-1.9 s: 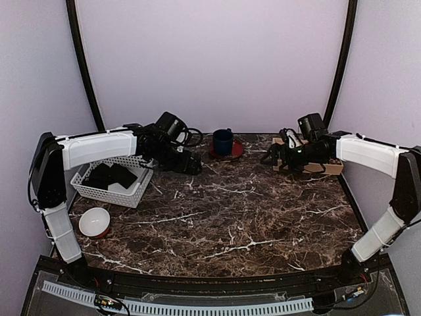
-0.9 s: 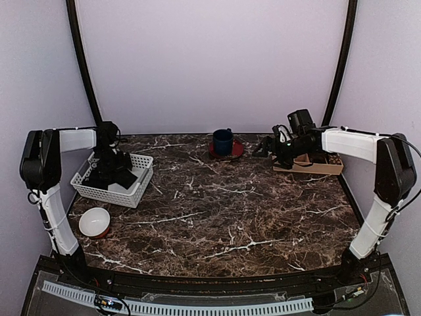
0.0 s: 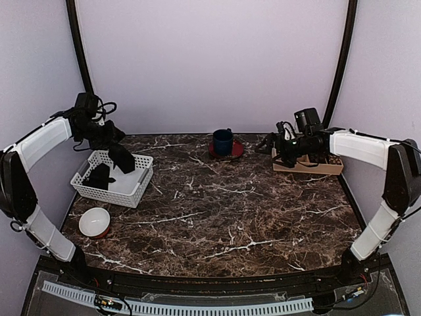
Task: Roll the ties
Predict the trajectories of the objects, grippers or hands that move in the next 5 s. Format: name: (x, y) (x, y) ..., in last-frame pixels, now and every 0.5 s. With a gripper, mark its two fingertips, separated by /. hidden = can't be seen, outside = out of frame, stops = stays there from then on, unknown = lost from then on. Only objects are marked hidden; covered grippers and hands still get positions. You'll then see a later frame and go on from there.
black necktie: (120, 153) (195, 153) (225, 227) (225, 229) (224, 230) (222, 230) (228, 215) (228, 193) (218, 184) (203, 197) (193, 208)
robot's left gripper: (117, 141)/(117, 141) (194, 138)/(194, 138) (184, 192)/(197, 197) (184, 177)/(198, 187) (242, 211)/(248, 223) (239, 217)/(242, 220) (247, 167)/(251, 169) (242, 145)/(245, 145) (230, 133)/(233, 132) (207, 142)/(211, 141) (165, 181)/(184, 184)
robot's right gripper: (256, 150)/(272, 160) (262, 152)/(277, 162) (269, 158)/(284, 169) (261, 187)/(276, 196) (281, 182)/(295, 196) (283, 186)/(296, 200) (270, 190)/(284, 201) (237, 187)/(250, 190) (223, 190)/(223, 190) (235, 191)/(235, 191) (235, 192)/(240, 193)

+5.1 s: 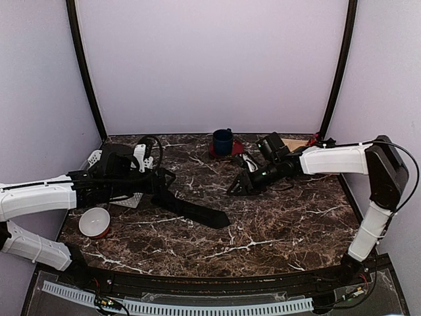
black necktie: (191, 210) (191, 210) (228, 219) (271, 217) (274, 217) (268, 212) (252, 208) (252, 208) (251, 211) (249, 215) (246, 218)
robot's left gripper: (157, 176)/(175, 177) (156, 172)/(175, 172) (176, 183)/(191, 188) (232, 198)/(243, 214) (256, 201)/(267, 218) (217, 182)/(230, 197) (175, 185)/(189, 194) (210, 165)/(226, 174) (204, 184)/(218, 193) (170, 198)/(186, 207) (188, 183)/(203, 196)
robot's right gripper: (228, 193)/(234, 194) (194, 215)/(199, 214) (243, 228)/(247, 227) (270, 206)/(276, 208) (281, 214)/(286, 217) (280, 223)/(284, 225) (282, 221)/(286, 222) (270, 198)/(275, 200) (255, 212)/(258, 213) (271, 223)/(273, 224) (265, 200)/(272, 203)

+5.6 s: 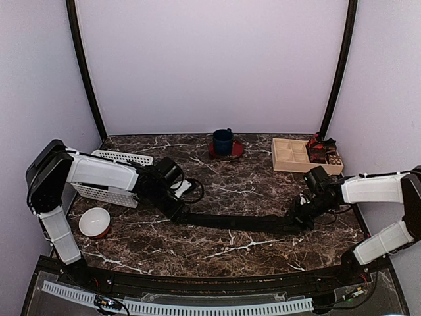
black necktie: (243, 223) (241, 223) (241, 223) (241, 224) (241, 224) (241, 225) (240, 225) (240, 225) (252, 222) (262, 219) (262, 219)
robot's left gripper: (176, 210)/(189, 221) (173, 229)/(188, 240) (166, 226)/(182, 239) (165, 227)/(181, 240) (168, 225)/(184, 239) (168, 224)/(183, 237) (167, 224)/(183, 237) (165, 220)/(182, 233) (163, 206)/(182, 220) (162, 193)/(180, 209) (177, 195)/(192, 212)
robot's right gripper: (280, 224)/(284, 228) (277, 204)/(282, 208) (264, 198)/(270, 202) (263, 205)/(269, 207) (267, 207)/(267, 207) (266, 209)/(271, 210) (267, 214)/(267, 214) (269, 215)/(269, 215) (279, 219)/(279, 219) (291, 204)/(301, 207) (244, 198)/(253, 199)

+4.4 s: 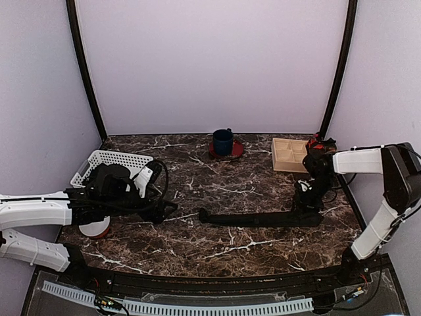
robot's left gripper: (159, 193)/(177, 207) (175, 195)/(190, 212) (180, 199)/(192, 216) (185, 214)/(192, 232) (192, 229)/(197, 244) (201, 238)/(203, 244) (216, 231)/(217, 236) (217, 234)/(218, 239) (217, 234)/(219, 239) (215, 234)/(217, 240) (221, 229)/(223, 234)
robot's right gripper: (291, 215)/(299, 217) (258, 193)/(268, 195) (226, 210)/(234, 210) (231, 223)/(235, 223) (226, 213)/(230, 213) (226, 233)/(226, 233) (225, 234)/(227, 234) (230, 219)/(236, 220) (248, 219)/(255, 220) (256, 216)/(264, 219) (240, 214)/(247, 218)

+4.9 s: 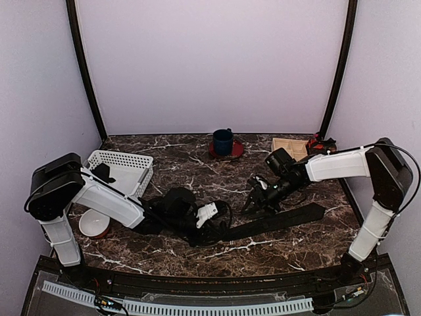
robot's left gripper: (218, 231)/(220, 237) (227, 226)/(230, 231) (208, 218)/(212, 228) (205, 237)/(208, 245) (220, 230)/(223, 238) (223, 230)/(226, 238) (223, 231)/(226, 238) (218, 230)/(223, 242) (223, 233)/(225, 237) (221, 236)/(222, 239) (220, 237)/(221, 240)
robot's right gripper: (242, 214)/(249, 217) (233, 216)/(240, 220) (231, 224)/(234, 225) (232, 235)/(233, 236) (232, 228)/(238, 230) (226, 225)/(233, 229) (228, 231)/(230, 231) (229, 231)/(229, 231) (228, 232)/(229, 232) (225, 227)/(231, 230) (226, 235)/(226, 236)

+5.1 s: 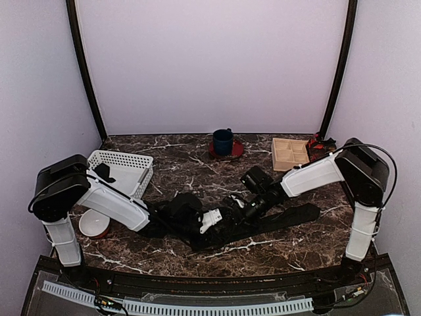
robot's left gripper: (218, 236)/(221, 242) (212, 235)/(217, 248) (226, 232)/(229, 241) (226, 236)/(228, 240) (226, 238)/(227, 240) (216, 236)/(221, 250) (226, 234)/(232, 249) (233, 235)/(236, 241) (230, 235)/(233, 242) stops
robot's right gripper: (225, 236)/(225, 236) (232, 235)/(232, 235) (233, 235)/(233, 235) (235, 228)/(240, 230) (230, 234)/(231, 234) (235, 238)/(235, 238) (237, 237)/(237, 237) (237, 237)/(237, 237) (234, 230)/(238, 232) (227, 236)/(233, 239) (225, 238)/(232, 241)

